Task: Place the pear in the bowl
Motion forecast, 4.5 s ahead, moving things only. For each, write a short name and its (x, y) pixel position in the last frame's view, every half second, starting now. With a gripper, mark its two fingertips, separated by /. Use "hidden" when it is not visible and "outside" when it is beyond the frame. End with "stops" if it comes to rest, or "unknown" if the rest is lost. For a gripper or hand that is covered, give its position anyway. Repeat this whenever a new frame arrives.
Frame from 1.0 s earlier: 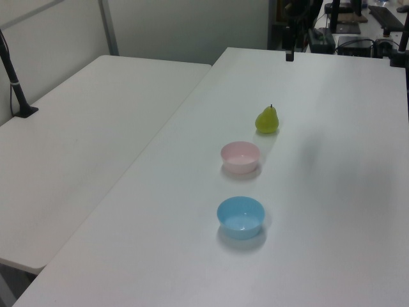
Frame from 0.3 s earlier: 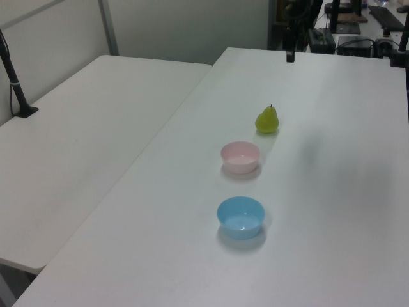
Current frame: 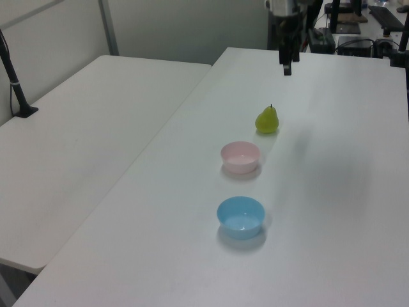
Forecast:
green pear: (267, 121) (267, 121) (267, 121) (266, 111) (261, 100) (244, 124) (239, 144) (239, 151) stops
gripper: (295, 64)/(288, 76) (277, 93)/(271, 107) (267, 115)/(263, 130) (266, 114)/(263, 126) (262, 95)/(257, 106) (245, 120)/(239, 132) (238, 143)/(232, 157) (241, 142)/(232, 161) (239, 122)/(229, 139) (285, 63)/(274, 76)

